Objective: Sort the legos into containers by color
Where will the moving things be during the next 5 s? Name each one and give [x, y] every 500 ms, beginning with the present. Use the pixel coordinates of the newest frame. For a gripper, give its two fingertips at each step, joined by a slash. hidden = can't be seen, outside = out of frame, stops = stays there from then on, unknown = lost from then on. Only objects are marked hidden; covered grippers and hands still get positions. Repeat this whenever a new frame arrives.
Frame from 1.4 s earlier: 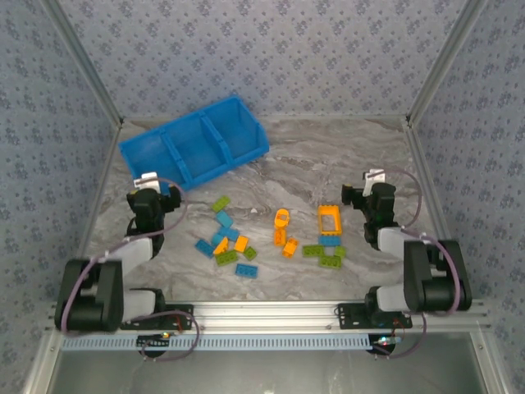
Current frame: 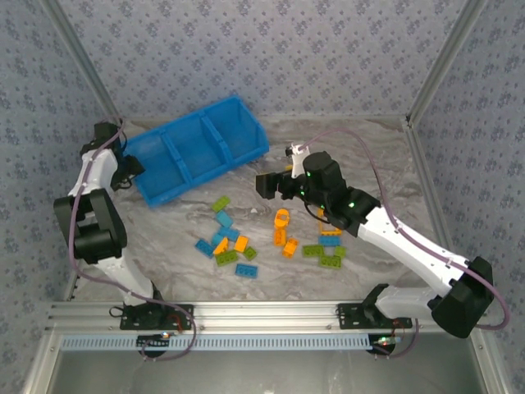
blue three-compartment bin: [194, 150] [194, 150] [227, 157] [263, 163] [267, 159] stops
orange window frame lego: [330, 220] [330, 220] [330, 220] [330, 220] [330, 220] [330, 220] [330, 220] [330, 220] [330, 222] [324, 195] [318, 169]
robot's left gripper: [122, 184]/[136, 174] [134, 175]/[134, 175] [160, 170]/[161, 169] [198, 163]/[200, 163] [200, 158]/[202, 158] [199, 159]/[205, 158] [184, 155]/[202, 152] [201, 193]/[220, 189] [224, 214]/[240, 217] [228, 207]/[245, 209] [239, 203]/[256, 207]
robot's right gripper: [258, 177]/[285, 170] [258, 177]/[285, 170] [274, 178]/[303, 173] [289, 184]/[318, 180] [308, 186]/[339, 187] [332, 201]/[359, 208] [323, 217]/[335, 218] [319, 219]/[323, 219] [319, 218]/[320, 218] [314, 164]/[315, 164] [309, 153]/[309, 153]

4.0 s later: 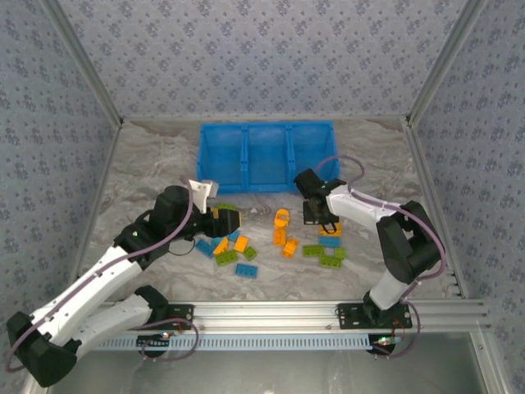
orange window frame lego: [330, 222] [324, 195] [318, 169] [312, 162] stops
teal lego brick: hidden hidden hidden hidden hidden [224, 218] [224, 219] [225, 220] hidden [230, 168] [231, 171]
robot's left gripper: [224, 214]/[240, 216] [227, 207]/[245, 210] [239, 203]/[256, 207] [238, 204]/[256, 208] [212, 216]/[232, 212] [210, 219]/[227, 208] [218, 221]/[229, 212] [217, 216]/[224, 210] [214, 162]/[221, 159] [224, 162]/[233, 160] [221, 166]/[234, 163]
robot's right gripper: [319, 218]/[320, 218] [314, 165]/[315, 165] [309, 154]/[310, 154] [305, 157]/[311, 157] [311, 133]/[325, 135] [277, 210]/[296, 203] [275, 211]/[294, 205] [278, 209]/[297, 204] [280, 192]/[300, 190] [280, 189]/[301, 187] [292, 199]/[312, 200]

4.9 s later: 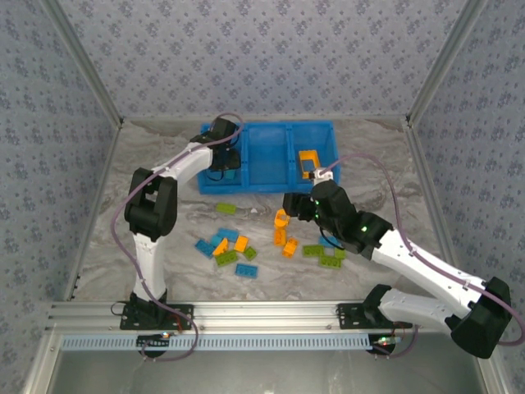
long green lego brick: [330, 262] [330, 262] [330, 262] [330, 262] [327, 261] hidden hidden [265, 175] stops
robot's left gripper: [222, 166]/[234, 163] [216, 153]/[232, 150] [238, 206]/[255, 211] [240, 226]/[255, 232] [240, 226]/[255, 231] [233, 222]/[249, 227] [218, 189]/[235, 190] [219, 190]/[236, 191] [219, 196]/[236, 197] [187, 227]/[203, 219] [192, 253]/[204, 240]
robot's right gripper: [288, 196]/[308, 196] [323, 218]/[341, 226] [317, 250]/[342, 260] [319, 260]/[343, 268] [320, 260]/[342, 266] [307, 250]/[327, 252] [261, 178]/[280, 179] [259, 176]/[276, 176] [259, 176]/[279, 176] [256, 179]/[273, 177] [238, 244]/[252, 232]

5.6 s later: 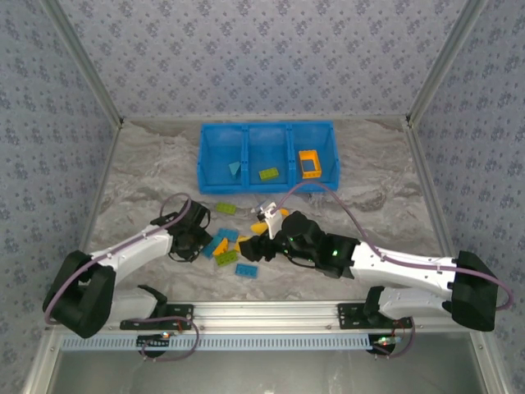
long blue lego brick: [204, 249] [208, 211] hidden [221, 174] [214, 177] stops
orange rounded lego piece: [281, 218] [281, 218] [281, 218] [281, 218] [281, 218] [281, 218] [281, 218] hidden [313, 176] [306, 174] [305, 176]
robot's left gripper: [196, 252]/[205, 242] [191, 224]/[197, 218] [215, 169]/[223, 168] [214, 171]/[222, 171] [211, 169]/[224, 168] [212, 171]/[230, 170] [212, 206]/[227, 209] [217, 211]/[232, 213] [237, 207]/[252, 212] [249, 201]/[264, 207] [251, 201]/[267, 207]
robot's right gripper: [238, 241]/[252, 229] [249, 226]/[264, 216] [268, 190]/[286, 186] [276, 189]/[295, 186] [282, 207]/[300, 208] [270, 212]/[291, 217] [275, 216]/[291, 221] [281, 214]/[293, 217] [314, 175]/[325, 178] [301, 166]/[311, 169] [299, 170]/[313, 174]

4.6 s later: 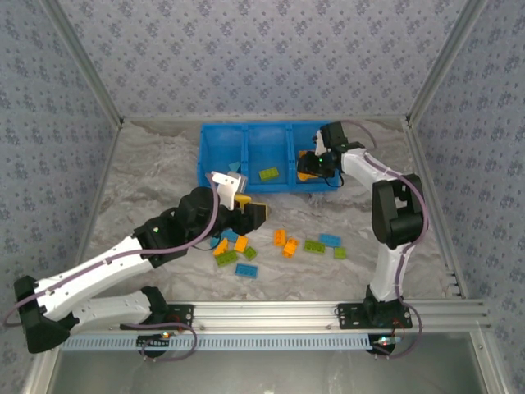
robot's left gripper: [251, 201]/[266, 207] [251, 201]/[266, 207] [246, 202]/[261, 207] [211, 206]/[231, 205] [214, 213]/[234, 214] [214, 211]/[235, 214] [216, 209]/[236, 213] [219, 207]/[234, 210] [232, 192]/[248, 196] [256, 156]/[271, 160] [263, 155]/[277, 159]
robot's right gripper: [300, 169]/[310, 171] [300, 169]/[314, 173] [311, 149]/[327, 150] [281, 227]/[297, 217] [262, 230]/[282, 217] [260, 229]/[281, 217] [260, 228]/[281, 216] [261, 227]/[282, 215] [280, 208]/[303, 200] [296, 183]/[319, 183] [297, 173]/[319, 175]

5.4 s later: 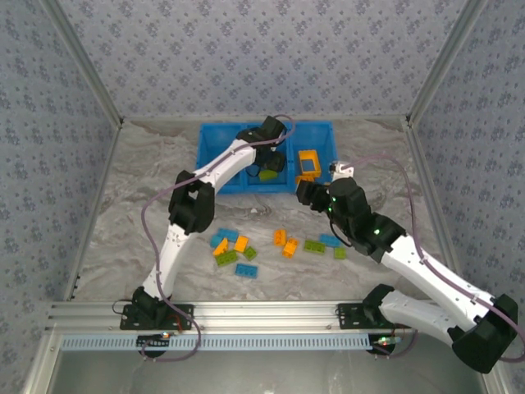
orange lego brick: [280, 237] [280, 237] [280, 237] [280, 237] [279, 237] [283, 225] [309, 185] [313, 172] [320, 179] stops
robot's left gripper: [260, 161]/[277, 165] [258, 161]/[276, 165] [259, 134]/[277, 135] [232, 186]/[251, 189] [209, 221]/[226, 223] [210, 221]/[228, 223] [225, 207]/[242, 209] [241, 191]/[259, 194] [213, 208]/[234, 207] [197, 239]/[212, 227] [203, 248]/[212, 232]
robot's right gripper: [303, 182]/[324, 186] [313, 197]/[335, 202] [300, 209]/[321, 211] [282, 229]/[300, 230] [272, 234]/[287, 234] [275, 229]/[282, 229] [315, 176]/[322, 177] [318, 174]/[325, 173] [312, 163]/[330, 162] [280, 192]/[299, 187] [269, 220]/[286, 214]

